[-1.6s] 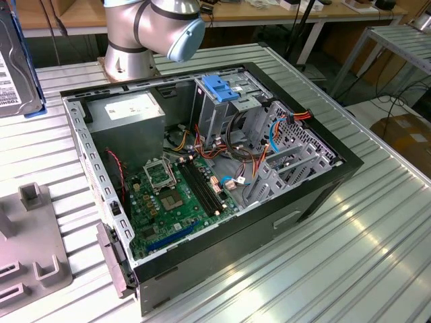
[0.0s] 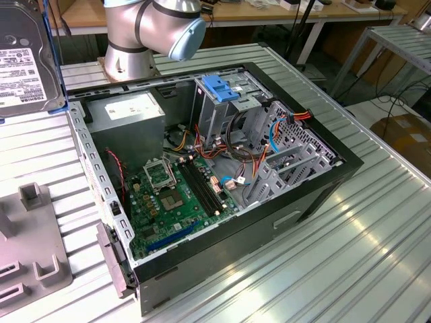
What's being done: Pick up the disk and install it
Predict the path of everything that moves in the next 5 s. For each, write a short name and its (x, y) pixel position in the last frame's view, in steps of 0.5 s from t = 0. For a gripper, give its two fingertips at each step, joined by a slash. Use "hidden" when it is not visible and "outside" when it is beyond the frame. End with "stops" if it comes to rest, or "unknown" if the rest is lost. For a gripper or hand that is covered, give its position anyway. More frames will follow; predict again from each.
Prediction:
hard disk in blue caddy: (11, 59) (17, 58) (23, 57) (31, 57) (39, 56) (45, 55) (52, 55) (60, 54) (67, 54) (87, 59) (107, 62)
gripper: outside outside outside outside (2, 33)/(5, 45) (11, 33)/(15, 44) (20, 32)/(24, 43) (30, 32)/(35, 43) (41, 31)/(45, 42) (69, 41)/(75, 52) (87, 40)/(94, 51)

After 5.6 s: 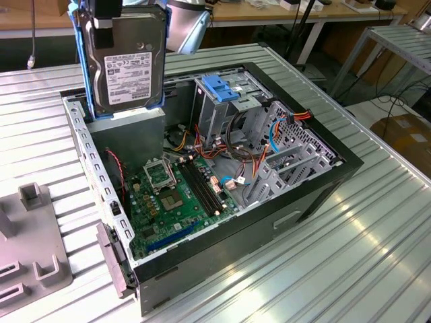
hard disk in blue caddy: (125, 61) (140, 61) (149, 61) (157, 61) (164, 61) (166, 61) (166, 61) (166, 62) (167, 63) stops
gripper: (106, 39)/(113, 50) (122, 39)/(129, 49) (131, 40)/(139, 50) (140, 40)/(149, 50) (146, 40)/(154, 50) (146, 40)/(155, 50) (146, 40)/(155, 50) (147, 41)/(156, 52) (148, 43)/(157, 53) (150, 45)/(158, 55) (151, 46)/(159, 56)

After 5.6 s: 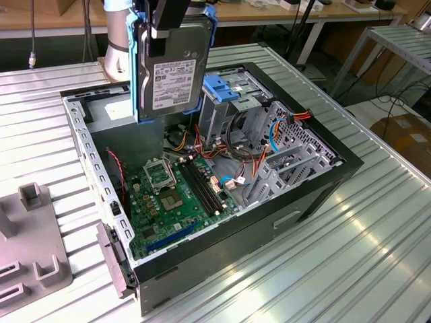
hard disk in blue caddy: (170, 67) (173, 70) (177, 75) (180, 80) (184, 83) (187, 88) (191, 92) (194, 97) (198, 102) (202, 107) (206, 111)
gripper: (152, 47)/(160, 57) (154, 49)/(163, 60) (158, 55)/(168, 66) (162, 60)/(172, 71) (165, 64)/(175, 75) (168, 67)/(179, 80) (172, 71)/(182, 84) (174, 75)/(185, 88) (179, 81)/(190, 94) (183, 85)/(195, 99) (188, 91)/(200, 105)

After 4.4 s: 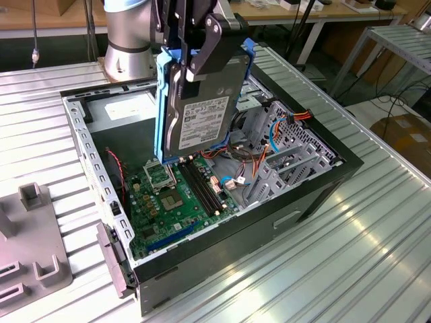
hard disk in blue caddy: (201, 106) (206, 110) (213, 114) (224, 119) (236, 120) (247, 121) (255, 121) (261, 120) (267, 119) (278, 116) (287, 113)
gripper: (182, 84)/(194, 98) (187, 89)/(198, 104) (195, 96)/(208, 110) (208, 97)/(221, 112) (220, 99)/(233, 114) (231, 100)/(245, 114) (241, 100)/(254, 114) (248, 99)/(262, 113) (256, 97)/(270, 111) (270, 94)/(284, 107) (279, 92)/(293, 104)

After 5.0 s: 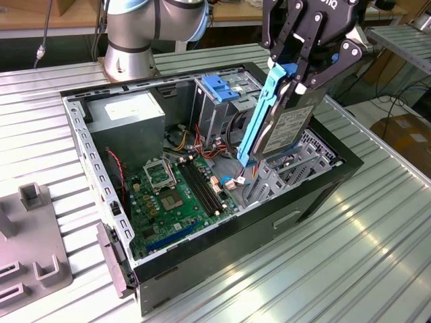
hard disk in blue caddy: (287, 113) (295, 111) (301, 110) (301, 110) (303, 109) (305, 109) (309, 110) (312, 111) (312, 115) (311, 118) (309, 121)
gripper: (279, 92)/(293, 104) (291, 89)/(305, 101) (294, 89)/(308, 101) (294, 89)/(308, 101) (295, 89)/(309, 101) (300, 88)/(314, 100) (304, 90)/(317, 101) (309, 91)/(322, 102) (307, 95)/(320, 106) (308, 98)/(321, 109) (306, 101)/(319, 112)

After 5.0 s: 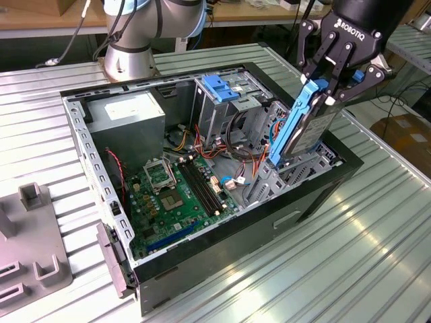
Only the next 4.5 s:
hard disk in blue caddy: (309, 121) (308, 123) (306, 126) (305, 128) (304, 130) (302, 133) (299, 137) (297, 141) (295, 145) (292, 150)
gripper: (306, 101)/(319, 112) (305, 104)/(317, 115) (304, 106)/(316, 117) (303, 108)/(315, 119) (301, 111)/(313, 121) (300, 114)/(312, 125) (297, 119)/(309, 130) (295, 123)/(306, 134) (292, 128)/(303, 138) (290, 132)/(301, 142)

